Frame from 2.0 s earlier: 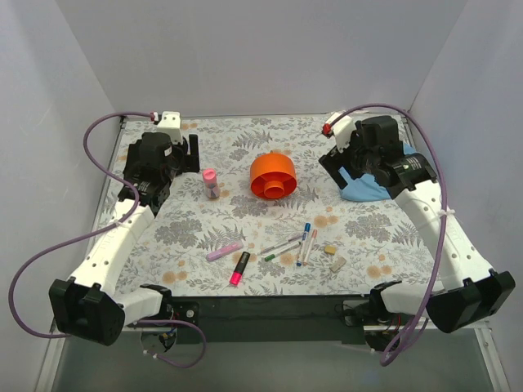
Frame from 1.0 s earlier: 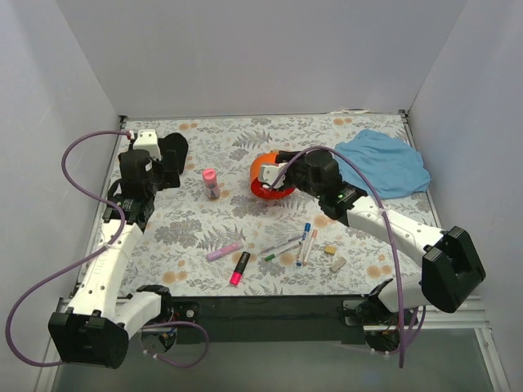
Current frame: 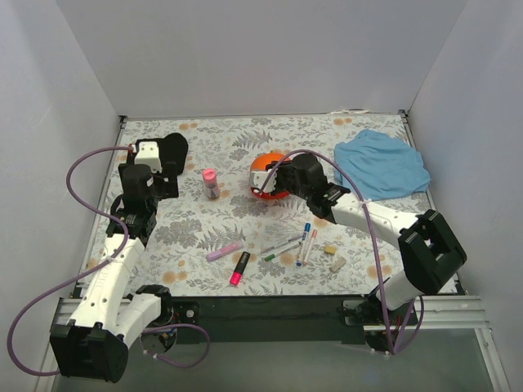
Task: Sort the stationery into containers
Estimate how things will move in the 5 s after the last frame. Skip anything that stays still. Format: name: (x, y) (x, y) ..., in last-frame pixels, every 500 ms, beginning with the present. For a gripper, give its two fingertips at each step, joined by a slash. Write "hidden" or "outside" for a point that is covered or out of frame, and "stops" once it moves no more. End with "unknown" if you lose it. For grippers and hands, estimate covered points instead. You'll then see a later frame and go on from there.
orange round organizer: (273, 175) (276, 174) (280, 173) (286, 168) (287, 163) (281, 161) (275, 159) stops
robot's left gripper: (139, 180)/(170, 178) (140, 180)/(170, 179) (141, 184)/(171, 182) (141, 186)/(172, 185) (144, 190)/(173, 188) (147, 191)/(176, 189) (149, 193)/(178, 191) (148, 188)/(177, 186) (147, 185)/(176, 183) (147, 187)/(176, 185) (147, 190)/(176, 188)
robot's right gripper: (271, 170)/(272, 162) (280, 164)/(284, 151) (286, 172)/(290, 161) (290, 172)/(293, 162) (290, 160)/(292, 154) (282, 138)/(287, 123) (293, 145)/(299, 130) (294, 128)/(302, 115) (280, 163)/(282, 152) (276, 165)/(277, 152) (274, 162)/(275, 159)

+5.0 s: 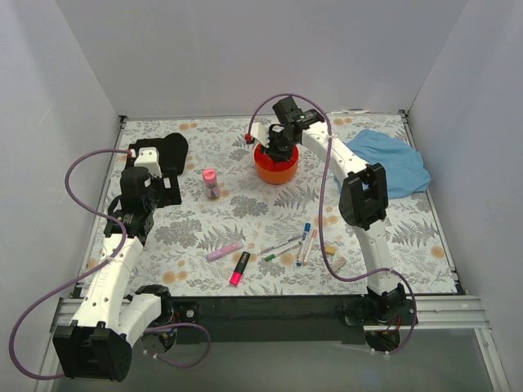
orange round organizer: (276, 160) (277, 169) (269, 187) stops
pink-capped tube: (211, 184) (211, 184) (211, 184) (211, 184) (211, 184) (211, 184) (213, 183) (225, 174) (240, 157) (258, 156) (264, 163)
robot's left gripper: (147, 190)/(176, 188) (149, 192)/(177, 190) (148, 193)/(177, 191) (172, 204)/(196, 208) (194, 191)/(212, 196) (199, 181)/(216, 186) (208, 177)/(218, 182) (213, 178)/(222, 183) (226, 135)/(234, 144) (256, 148)/(262, 156) (265, 160)/(271, 168)
robot's right gripper: (274, 162)/(275, 159) (277, 169)/(277, 169) (266, 187)/(266, 186) (265, 177)/(270, 154) (269, 172)/(276, 149) (271, 170)/(279, 148) (273, 171)/(281, 149) (274, 170)/(283, 149) (293, 151)/(306, 132) (320, 133)/(340, 115) (328, 135)/(350, 119)

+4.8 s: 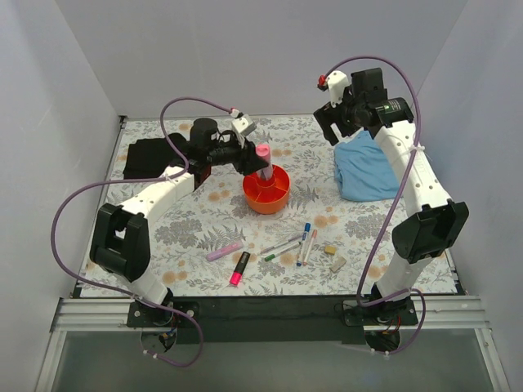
pink-capped tube: (264, 162) (264, 164) (264, 174) (265, 180) (265, 180) (265, 180) (265, 180) (265, 180) (265, 180) hidden hidden
lilac highlighter: (225, 251) (225, 251) (225, 251) (225, 251) (225, 251) (225, 251) (225, 251) (225, 250) (225, 249) (232, 212) (264, 179)
robot's left gripper: (263, 155)/(269, 164) (263, 160)/(269, 169) (262, 146)/(270, 156) (234, 133)/(253, 150) (177, 205)/(201, 211) (120, 212)/(147, 204) (120, 210)/(147, 200) (122, 210)/(149, 200) (121, 209)/(149, 200) (119, 199)/(147, 190) (142, 184)/(166, 179)
robot's right gripper: (326, 136)/(347, 119) (327, 138)/(347, 122) (323, 139)/(343, 122) (316, 171)/(328, 150) (264, 248)/(255, 224) (206, 262)/(195, 245) (212, 266)/(203, 252) (219, 258)/(213, 245) (216, 258)/(213, 252) (221, 224)/(220, 219) (260, 107)/(263, 102)

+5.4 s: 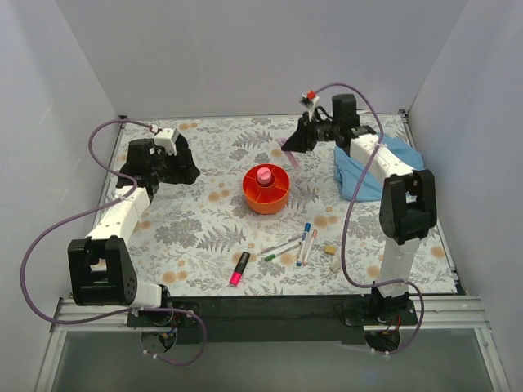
lilac highlighter: (290, 155) (287, 156) (282, 164) (278, 172) stops
black highlighter with pink cap: (239, 269) (239, 269) (239, 269) (239, 269) (239, 269) (239, 269) (239, 269) (239, 269) (240, 268) (241, 266) (246, 151)
robot's left gripper: (179, 170)/(200, 172) (185, 165)/(205, 169) (186, 168)/(206, 173) (184, 168)/(204, 174) (181, 167)/(203, 172) (166, 173)/(193, 178) (139, 207)/(167, 205) (138, 210)/(167, 209) (139, 211)/(168, 210) (140, 212)/(168, 211) (148, 187)/(173, 187)
robot's right gripper: (281, 146)/(283, 143) (281, 146)/(282, 140) (275, 157)/(275, 152) (273, 164)/(274, 160) (278, 168)/(279, 148) (239, 202)/(230, 174) (239, 273)/(221, 266) (245, 280)/(230, 275) (245, 282)/(232, 276) (237, 275)/(231, 271) (246, 132)/(247, 123)

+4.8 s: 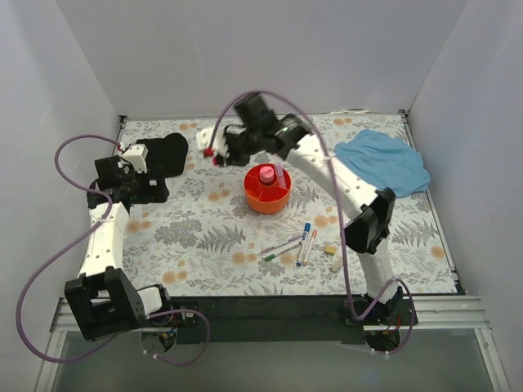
black highlighter with pink cap: (228, 158) (283, 136) (283, 147) (282, 157) (279, 164) (279, 172) stops
robot's left gripper: (142, 192)/(169, 192) (174, 176)/(197, 179) (179, 174)/(202, 178) (179, 174)/(202, 178) (179, 174)/(202, 178) (179, 175)/(202, 178) (177, 173)/(201, 176) (169, 153)/(195, 157) (164, 165)/(192, 169) (165, 171)/(192, 175) (166, 173)/(193, 177)
robot's right gripper: (219, 166)/(217, 157) (275, 123)/(278, 117) (275, 144)/(278, 138) (276, 149)/(280, 145) (273, 157)/(277, 153) (274, 163)/(277, 159) (273, 165)/(283, 153) (263, 205)/(260, 187) (274, 266)/(269, 260) (275, 268)/(271, 263) (271, 260)/(266, 253)

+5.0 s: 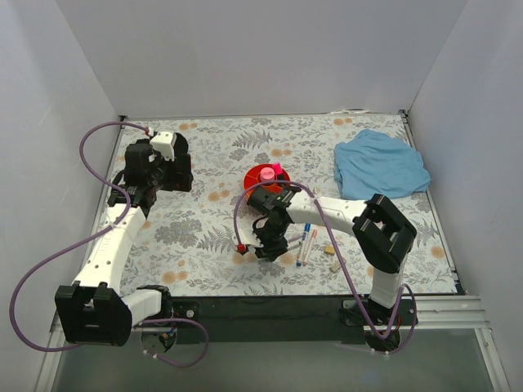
green-capped white pen: (282, 252) (282, 252) (282, 252) (269, 219) (241, 149) (245, 138) (265, 160) (272, 176) (271, 180) (271, 194) (269, 199)
robot's left gripper: (166, 173)/(193, 177) (168, 178)/(194, 182) (168, 179)/(195, 183) (167, 181)/(194, 184) (167, 170)/(193, 173) (172, 172)/(197, 174) (173, 173)/(198, 175) (174, 175)/(199, 177) (175, 176)/(199, 178) (175, 178)/(199, 179) (218, 161)/(236, 173)
robot's right gripper: (271, 260)/(266, 253) (270, 259)/(266, 252) (272, 262)/(268, 255) (264, 249)/(263, 248) (225, 146)/(225, 145) (234, 125)/(234, 125) (258, 146)/(258, 146) (267, 162)/(267, 161) (268, 167)/(268, 167) (265, 178)/(271, 170) (278, 156)/(290, 143)

